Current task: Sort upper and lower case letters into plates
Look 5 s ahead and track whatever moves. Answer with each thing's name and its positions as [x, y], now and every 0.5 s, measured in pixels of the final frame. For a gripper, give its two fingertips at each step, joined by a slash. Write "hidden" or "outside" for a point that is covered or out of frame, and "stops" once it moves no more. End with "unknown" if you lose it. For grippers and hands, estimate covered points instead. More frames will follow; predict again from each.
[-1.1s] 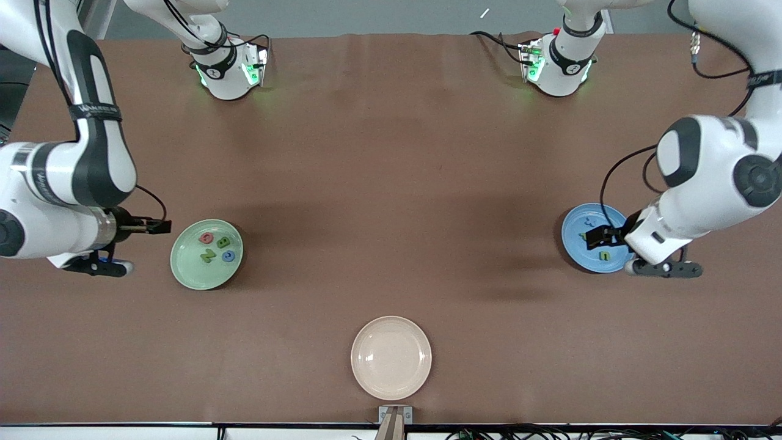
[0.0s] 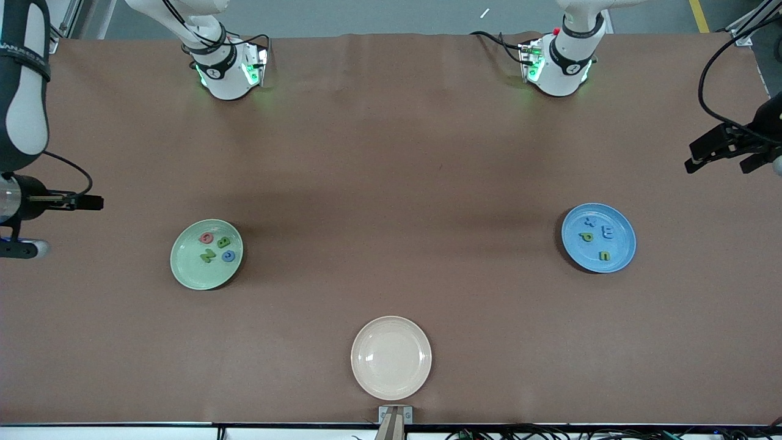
robot's left gripper: [688, 170]/[738, 170] [699, 152]/[751, 151] stops
robot's right gripper: [56, 200]/[102, 203] [23, 202]/[70, 206] [9, 186]/[51, 190] [7, 177]/[50, 180] [23, 177]/[69, 177] [22, 153]/[69, 153] [8, 123]/[57, 123] [17, 129]/[64, 129] [21, 135]/[69, 133] [15, 143]/[65, 142] [13, 141]/[63, 140]

